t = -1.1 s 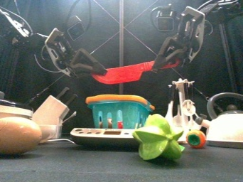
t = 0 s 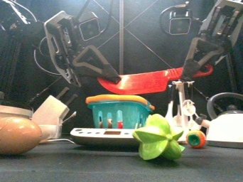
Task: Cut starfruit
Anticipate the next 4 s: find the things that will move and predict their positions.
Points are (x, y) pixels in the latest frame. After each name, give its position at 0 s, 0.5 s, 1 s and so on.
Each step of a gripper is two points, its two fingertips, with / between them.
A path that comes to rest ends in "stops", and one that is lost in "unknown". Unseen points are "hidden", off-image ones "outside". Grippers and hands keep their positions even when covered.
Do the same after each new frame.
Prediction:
red toy knife: (149, 81) (156, 82) (157, 88) (157, 97) (157, 105) (158, 113) (158, 116) (157, 122) (156, 130)
green toy starfruit half: (158, 138) (158, 138) (158, 138) (158, 138) (157, 138) (157, 138) (156, 138) (173, 141) (197, 145)
green toy starfruit half with leaf: (156, 137) (156, 137) (156, 137) (156, 137) (156, 137) (156, 137) (156, 137) (156, 140) (155, 144)
left gripper: (120, 80)/(117, 82) (123, 81)/(120, 82) (122, 84)/(118, 86) (121, 94)/(117, 96) (120, 104)/(116, 106) (119, 113)/(115, 114) (118, 114)/(114, 116) (117, 120)/(113, 121) (116, 128)/(112, 129)
right gripper: (184, 79)/(186, 78) (199, 82)/(200, 81) (204, 89)/(204, 87) (205, 97)/(205, 95) (207, 106)/(207, 104) (209, 114)/(209, 112) (209, 119)/(209, 117) (210, 123)/(209, 120) (210, 127)/(210, 124)

